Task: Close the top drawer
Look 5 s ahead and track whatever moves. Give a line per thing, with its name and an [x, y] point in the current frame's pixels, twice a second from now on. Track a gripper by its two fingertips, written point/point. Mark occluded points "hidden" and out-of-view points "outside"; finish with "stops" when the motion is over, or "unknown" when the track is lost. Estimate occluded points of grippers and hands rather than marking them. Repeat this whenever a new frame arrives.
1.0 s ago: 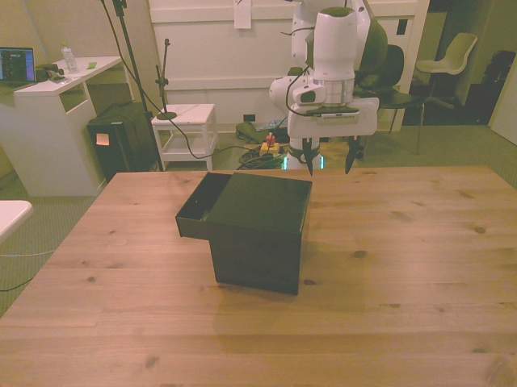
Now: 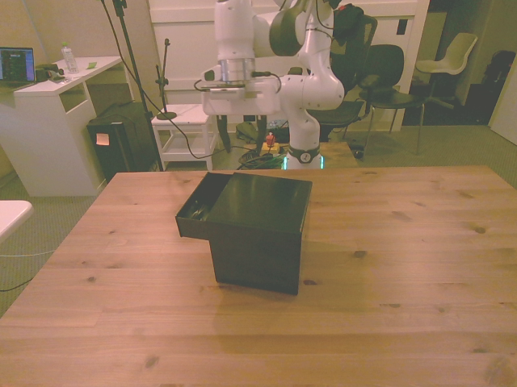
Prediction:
black top drawer: [231, 206] [231, 206] [231, 206] [231, 206] [231, 206] [242, 208] [247, 208] [250, 209] [254, 209] [258, 210] [258, 210]
gripper: [241, 151]/[269, 152] [181, 138]/[206, 140] [139, 132]/[162, 136] [118, 154]/[144, 158] [139, 184]/[169, 188] [173, 201]/[207, 204] [179, 198]/[213, 201] [190, 200]/[214, 202] [211, 205]/[219, 206] [222, 209]/[222, 209] [222, 208]/[222, 208]

